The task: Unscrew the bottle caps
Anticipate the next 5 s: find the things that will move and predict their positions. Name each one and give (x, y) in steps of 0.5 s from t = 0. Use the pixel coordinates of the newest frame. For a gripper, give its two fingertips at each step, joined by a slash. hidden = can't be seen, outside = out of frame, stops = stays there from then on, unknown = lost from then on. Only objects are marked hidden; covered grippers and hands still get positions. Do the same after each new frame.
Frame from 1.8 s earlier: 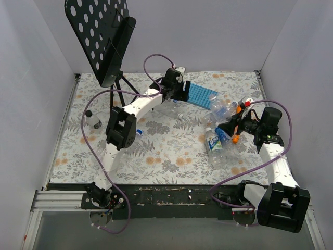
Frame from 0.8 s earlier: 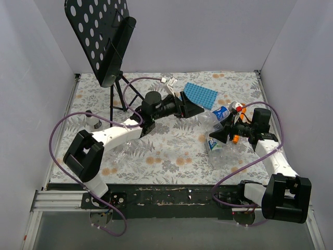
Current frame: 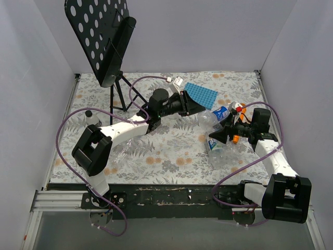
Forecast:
clear uncapped plastic bottle: (209, 120) (200, 105) (190, 82) (179, 85) (174, 84) stops
robot's left gripper: (202, 109)/(204, 108) (196, 100)/(199, 100) (184, 67)/(189, 67) (177, 71)/(182, 72) (173, 69)/(178, 70) (171, 70)/(176, 71) (171, 72)/(176, 72) (168, 72)/(178, 73) (166, 73)/(180, 75) (162, 76)/(179, 78) (161, 82)/(179, 84)

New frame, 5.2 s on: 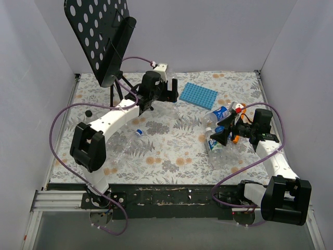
clear plastic bottle with white cap: (165, 108) (165, 108) (165, 108) (165, 108) (165, 108) (165, 108) (165, 108) (164, 105) (168, 113) (176, 140) (179, 155)
robot's left gripper: (161, 92)/(178, 95) (166, 112)/(181, 119) (152, 128)/(165, 141) (137, 129)/(154, 140) (132, 127)/(149, 136) (131, 127)/(149, 135) (130, 127)/(148, 135) (130, 126)/(148, 135) (129, 125)/(147, 134) (141, 129)/(155, 136) (159, 137)/(168, 140)
robot's right gripper: (210, 135)/(217, 123) (211, 138)/(217, 125) (212, 138)/(218, 123) (191, 134)/(194, 119) (180, 121)/(187, 109) (176, 119)/(182, 109) (177, 117)/(180, 113) (178, 116)/(180, 112) (185, 125)/(187, 120) (198, 149)/(198, 142) (200, 158)/(198, 151)

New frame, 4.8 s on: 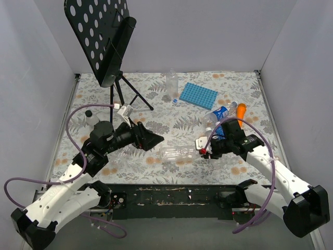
clear plastic bottle with white cap: (180, 153) (179, 160) (177, 163) (175, 161) (172, 157) (170, 152) (168, 147) (166, 143) (166, 143) (170, 148) (170, 150)
robot's left gripper: (153, 132)/(164, 137) (167, 147)/(176, 147) (176, 158)/(185, 159) (179, 165)/(184, 166) (176, 162)/(180, 165) (165, 144)/(169, 151) (164, 139)/(168, 146) (165, 140)/(169, 147) (165, 141)/(169, 149) (171, 147)/(173, 155) (170, 150)/(172, 158)
robot's right gripper: (200, 156)/(199, 149) (200, 162)/(198, 155) (196, 161)/(194, 154) (196, 160)/(194, 153) (196, 165)/(192, 148) (198, 130)/(202, 115) (187, 138)/(186, 135) (184, 133)/(184, 131) (185, 135)/(185, 133) (193, 144)/(191, 138) (192, 147)/(190, 141)

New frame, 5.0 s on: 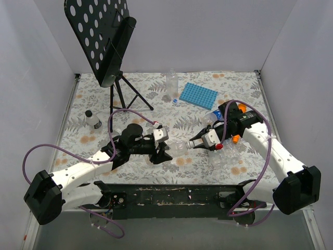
robot's right gripper: (192, 147)/(190, 141) (195, 152)/(189, 134) (202, 153)/(200, 134) (198, 153)/(198, 138) (195, 148)/(196, 137) (191, 141)/(195, 134) (188, 141)/(192, 136) (184, 138)/(186, 136) (185, 139)/(186, 137) (188, 146)/(186, 140) (188, 146)/(185, 140)

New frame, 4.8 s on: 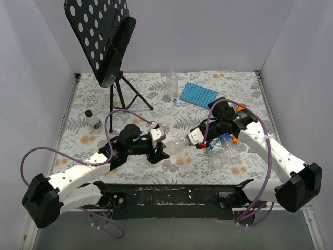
robot's right gripper: (188, 145)/(185, 139) (188, 146)/(185, 140) (190, 146)/(187, 130) (195, 141)/(195, 127) (187, 141)/(188, 136) (184, 141)/(186, 138) (185, 140)/(185, 139) stops

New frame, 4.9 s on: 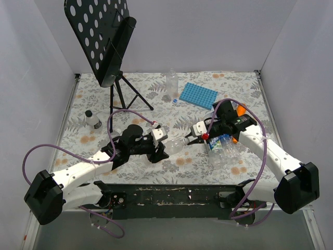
robot's right gripper: (186, 142)/(185, 138) (187, 143)/(185, 139) (191, 145)/(188, 132) (193, 144)/(193, 132) (186, 142)/(187, 136) (184, 138)/(186, 135) (183, 136)/(186, 134) (184, 135)/(184, 134) (186, 140)/(185, 137) (190, 143)/(187, 138) (188, 143)/(187, 137)

